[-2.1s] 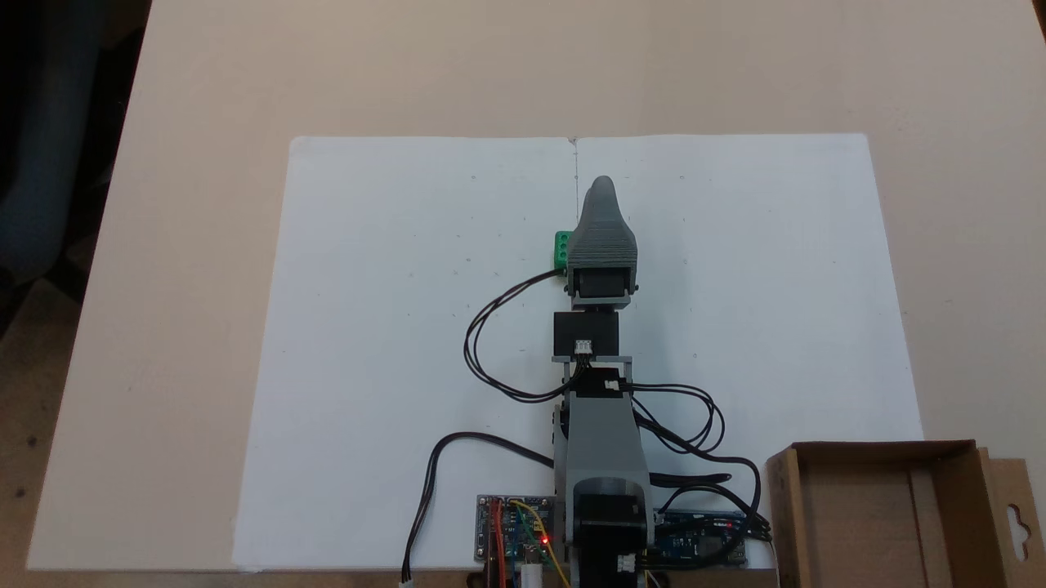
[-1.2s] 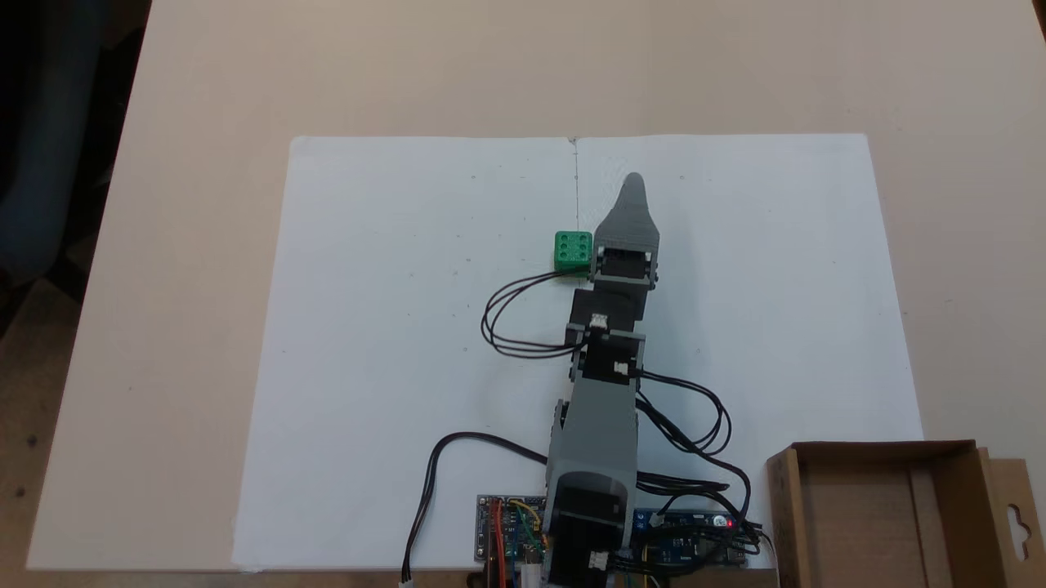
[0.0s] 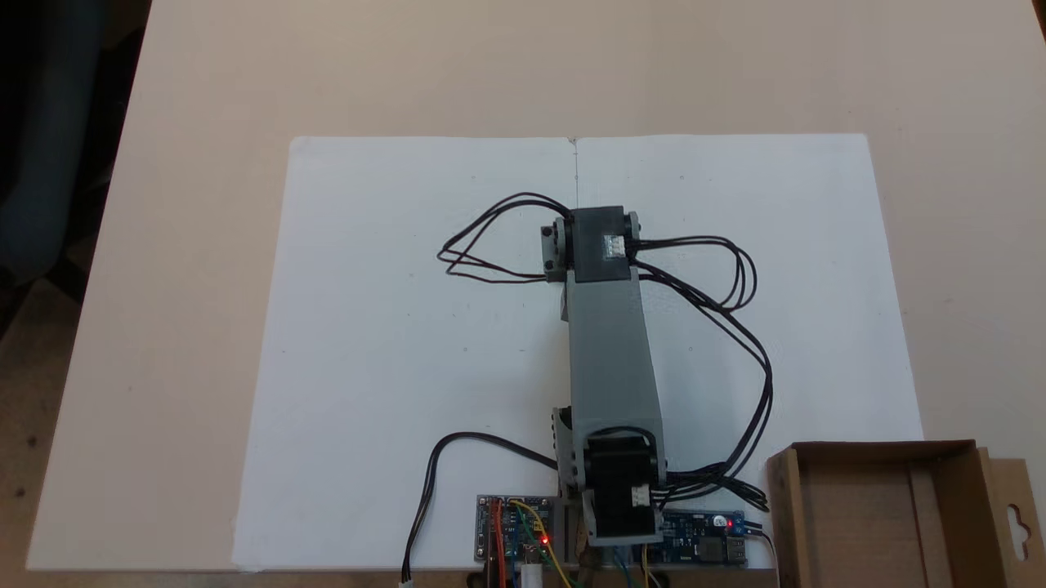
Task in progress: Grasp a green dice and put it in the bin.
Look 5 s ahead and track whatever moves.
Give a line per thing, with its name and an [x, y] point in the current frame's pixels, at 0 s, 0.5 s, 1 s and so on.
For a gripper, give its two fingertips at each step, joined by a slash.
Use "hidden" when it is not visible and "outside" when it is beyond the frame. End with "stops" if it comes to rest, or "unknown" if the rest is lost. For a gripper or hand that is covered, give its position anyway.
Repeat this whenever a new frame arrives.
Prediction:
gripper: [569, 146]/[575, 209] [559, 139]/[570, 199] [553, 126]/[567, 184] [546, 134]/[561, 188] [545, 143]/[559, 193] [545, 148]/[558, 195] [554, 154]/[564, 190] [571, 157]/[576, 184] [771, 64]/[763, 95] [1035, 238]/[1004, 262] outside

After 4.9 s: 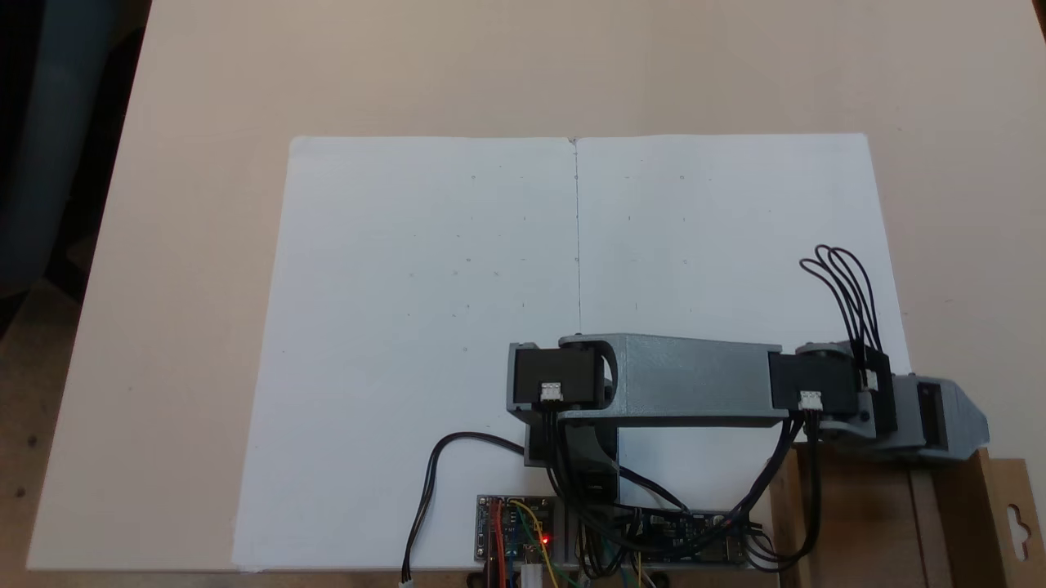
gripper: outside outside outside outside outside/[916, 50] [669, 16]/[664, 68] [618, 123]/[614, 160] [606, 170]/[603, 193] [605, 187]/[603, 193] [609, 204]/[605, 193] [612, 230]/[608, 203]

